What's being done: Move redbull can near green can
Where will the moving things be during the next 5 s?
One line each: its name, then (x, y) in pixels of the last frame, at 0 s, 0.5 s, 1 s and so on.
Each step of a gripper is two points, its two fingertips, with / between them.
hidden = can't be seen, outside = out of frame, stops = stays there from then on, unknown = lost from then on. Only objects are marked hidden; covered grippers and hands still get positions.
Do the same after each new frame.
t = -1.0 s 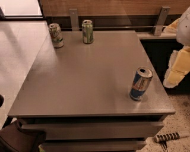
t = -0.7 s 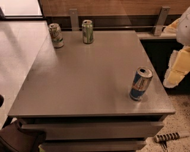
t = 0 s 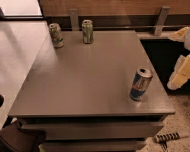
robot gripper: (170, 87)/(169, 37) (168, 94)/(168, 51) (170, 106)/(165, 64) (183, 105)/(173, 62) (187, 99)/(178, 57) (165, 94)/(174, 52) (149, 92)/(166, 51) (135, 93)/(156, 53) (125, 94)/(146, 57) (121, 87)/(136, 63) (120, 84)/(130, 66)

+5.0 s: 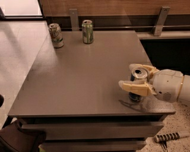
blue and silver Red Bull can: (138, 84) (137, 85) (137, 79) (142, 56) (138, 40) (129, 28) (120, 15) (117, 19) (114, 26) (112, 28) (110, 31)
robot gripper: (120, 84)/(130, 66) (120, 83)/(128, 68) (120, 77)/(128, 63) (126, 52)/(133, 42) (123, 36)/(130, 27) (115, 23)/(122, 16) (107, 9)/(115, 5) (105, 14)/(112, 9) (103, 20)/(110, 15) (101, 22)/(109, 18) (100, 25)/(108, 21)

